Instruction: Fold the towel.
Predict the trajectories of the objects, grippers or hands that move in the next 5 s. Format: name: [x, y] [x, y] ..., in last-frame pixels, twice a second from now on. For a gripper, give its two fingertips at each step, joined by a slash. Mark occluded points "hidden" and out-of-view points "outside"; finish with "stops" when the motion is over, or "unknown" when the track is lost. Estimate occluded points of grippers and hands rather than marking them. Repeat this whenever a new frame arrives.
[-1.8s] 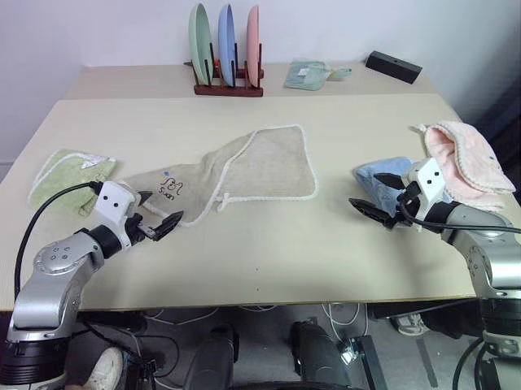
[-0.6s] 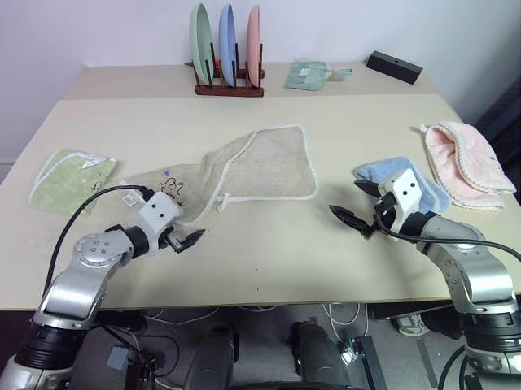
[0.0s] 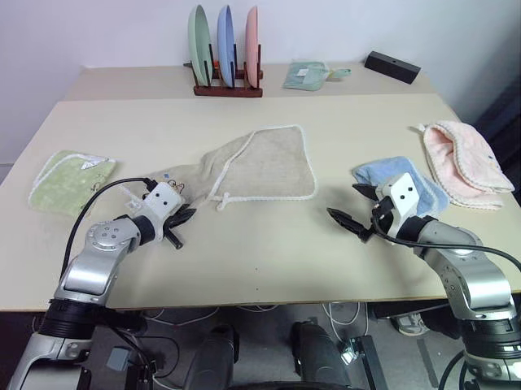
beige towel with white trim: [238, 173] [218, 196] [212, 191] [223, 195] [240, 201] [253, 210] [253, 210] [253, 155] [244, 119] [240, 153] [252, 213]
left gripper: [190, 205]/[197, 209] [157, 253]/[163, 259] [121, 204]/[126, 207] [151, 203]/[156, 207] [177, 203]/[183, 206] [186, 200]/[191, 203] [188, 202]/[194, 206] [156, 111]/[162, 114] [135, 80]/[141, 83] [135, 163]/[141, 167] [137, 234]/[142, 238]
right gripper: [352, 185]/[326, 208] [342, 185]/[317, 210] [314, 171]/[289, 184] [308, 191]/[294, 200] [308, 215]/[302, 224] [338, 193]/[325, 219] [335, 171]/[326, 198] [351, 111]/[346, 124] [356, 86]/[354, 91] [355, 156]/[353, 161] [359, 230]/[357, 237]

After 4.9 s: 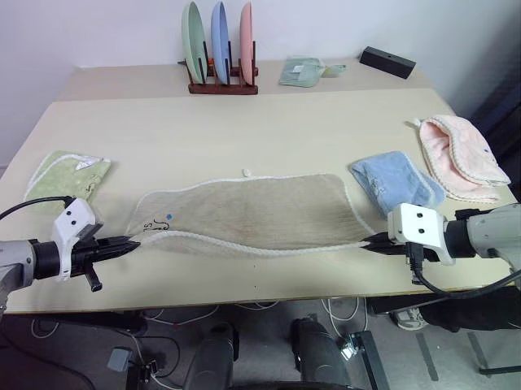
beige towel with white trim: [252, 214] [250, 205] [248, 200] [248, 200] [248, 200] [248, 200] [248, 200] [251, 199] [244, 198] [242, 199] [240, 201]
left gripper: [136, 238]/[141, 243] [143, 216]/[148, 220] [145, 199]/[154, 205] [124, 182]/[149, 189] [156, 175]/[186, 191] [216, 186]/[239, 214] [256, 199]/[274, 233] [240, 195]/[260, 226] [223, 191]/[244, 219] [215, 194]/[237, 220] [207, 197]/[230, 222]
right gripper: [362, 239]/[360, 246] [346, 196]/[344, 203] [338, 171]/[335, 177] [344, 161]/[338, 177] [348, 182]/[330, 201] [346, 199]/[330, 209] [344, 199]/[341, 202] [324, 188]/[321, 192] [290, 184]/[286, 188] [289, 175]/[286, 179] [289, 165]/[286, 170]

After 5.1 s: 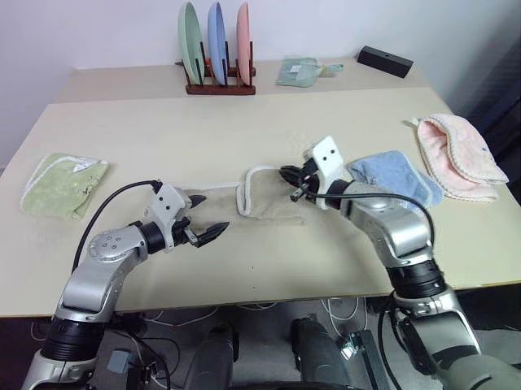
beige towel with white trim: [240, 201] [240, 201] [240, 201] [240, 201] [216, 190] [226, 197] [228, 198] [228, 197] stops
left gripper: [207, 197]/[230, 222] [194, 197]/[210, 213] [181, 198]/[189, 205] [171, 201]/[175, 202] [136, 159]/[140, 161] [219, 187]/[225, 190] [233, 193]/[253, 209] [223, 194]/[241, 208] [212, 196]/[225, 204] [205, 201]/[215, 208] [201, 205]/[211, 213]
right gripper: [282, 167]/[278, 171] [274, 163]/[266, 181] [267, 158]/[254, 191] [263, 160]/[247, 200] [277, 176]/[262, 214] [282, 180]/[266, 217] [286, 180]/[270, 215] [274, 187]/[262, 211] [257, 196]/[251, 206] [259, 200]/[246, 203] [256, 197]/[241, 199]

